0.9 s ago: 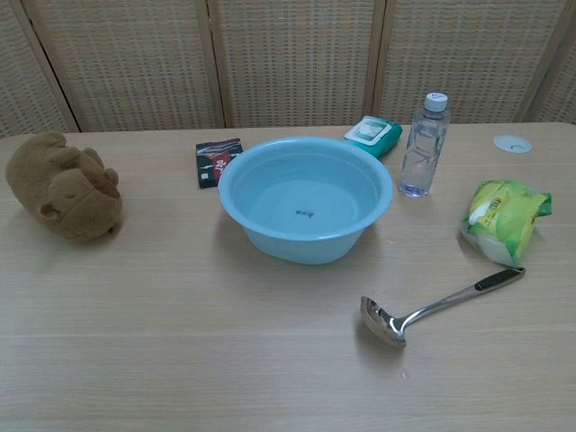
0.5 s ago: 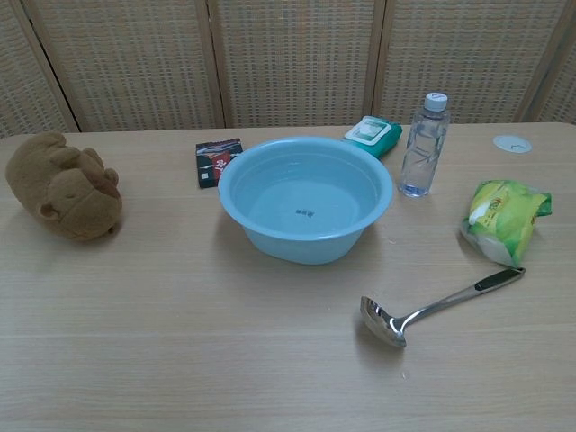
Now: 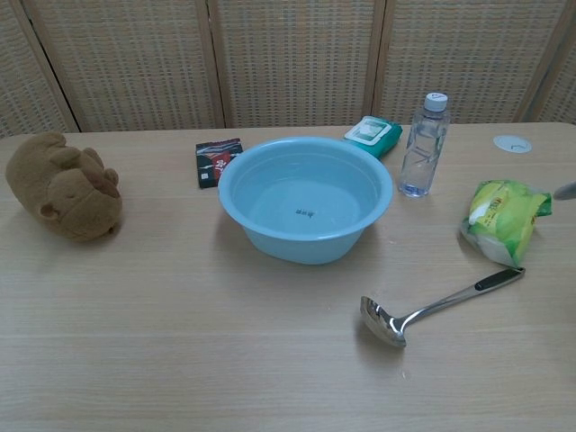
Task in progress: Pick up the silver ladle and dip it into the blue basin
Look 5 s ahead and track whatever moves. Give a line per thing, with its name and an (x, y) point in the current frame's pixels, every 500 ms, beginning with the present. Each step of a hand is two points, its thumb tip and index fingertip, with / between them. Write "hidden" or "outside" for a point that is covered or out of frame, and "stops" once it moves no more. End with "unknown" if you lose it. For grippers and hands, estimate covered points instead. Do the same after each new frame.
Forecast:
silver ladle: (434, 308) (434, 308) (436, 309) (448, 319) (452, 320) (452, 320) (452, 320) (452, 320) (452, 320) (452, 320) (441, 315)
gray robot hand: (574, 234)/(555, 195) (544, 259)/(491, 249) (534, 282)/(488, 277) (553, 303)/(508, 306) (554, 321)/(484, 258) (519, 334)/(488, 298) (505, 324)/(495, 303) (504, 328)/(494, 309) (504, 332)/(496, 315) (502, 330)/(496, 317) (496, 316)/(490, 305)

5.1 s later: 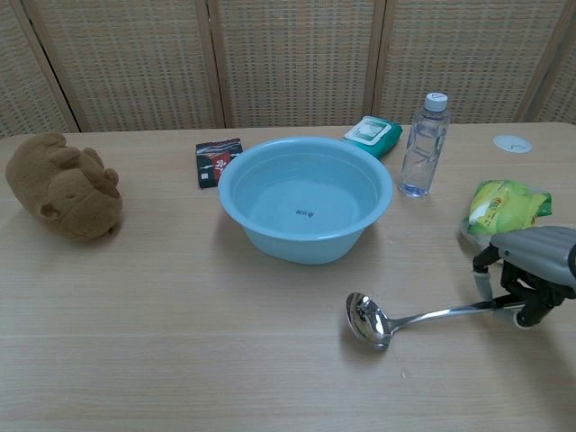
silver ladle: (438, 314) (434, 284) (410, 219) (386, 146) (354, 140) (360, 148) (359, 162) (352, 175) (359, 163) (376, 141) (385, 135)
gray robot hand: (494, 313)/(489, 301) (503, 276)/(497, 265) (483, 208)/(476, 195) (439, 130)/(433, 119) (404, 121)/(400, 112) (397, 125)/(391, 115) (389, 141)/(383, 131) (384, 157)/(378, 147) (400, 149)/(395, 138) (415, 128)/(409, 118) (419, 123)/(415, 112)

